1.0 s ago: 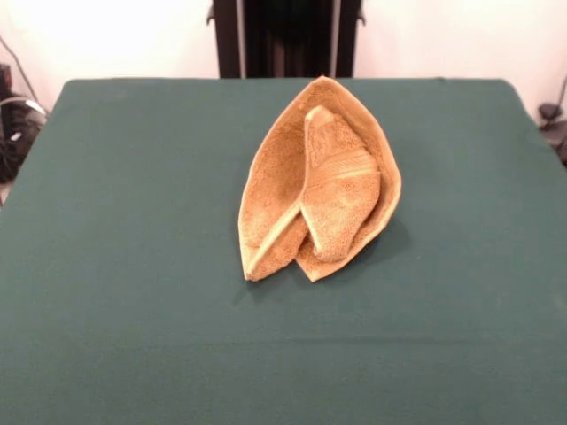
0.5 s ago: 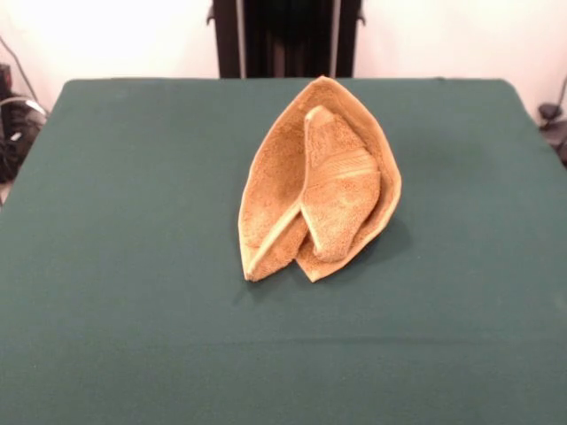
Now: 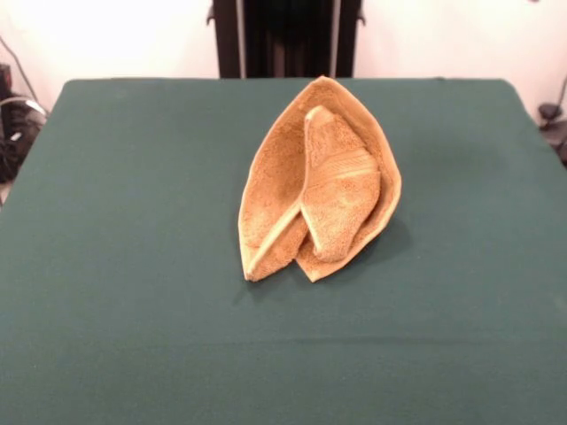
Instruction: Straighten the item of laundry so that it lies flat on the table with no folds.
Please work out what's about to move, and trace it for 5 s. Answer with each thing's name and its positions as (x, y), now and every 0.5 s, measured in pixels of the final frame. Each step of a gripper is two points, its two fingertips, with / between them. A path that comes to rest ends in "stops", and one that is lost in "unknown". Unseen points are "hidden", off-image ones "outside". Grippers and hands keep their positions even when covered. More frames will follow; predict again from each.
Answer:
gripper: outside/(544, 19) (558, 73)/(525, 74) (528, 104)/(497, 103) (485, 48)/(452, 46) (433, 32)/(400, 28) (394, 47)/(363, 43) (377, 57)/(347, 53) (364, 86)/(337, 82) (358, 92)/(332, 89) (357, 60)/(328, 55) (363, 44)/(332, 39)

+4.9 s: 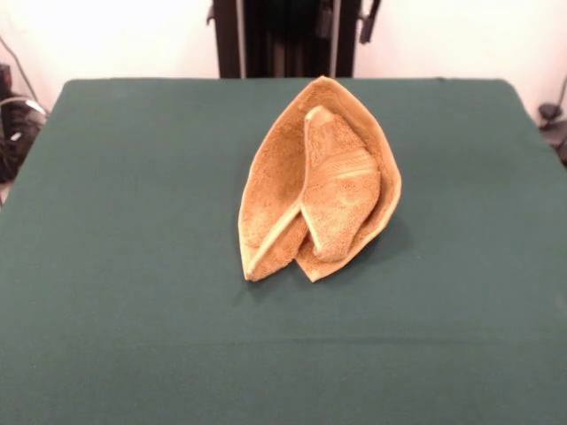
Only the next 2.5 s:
gripper: (362, 43)/(331, 37) (371, 61)/(338, 57) (355, 98)/(324, 95) (355, 129)/(327, 128) (354, 82)/(324, 79) (355, 18)/(321, 13)

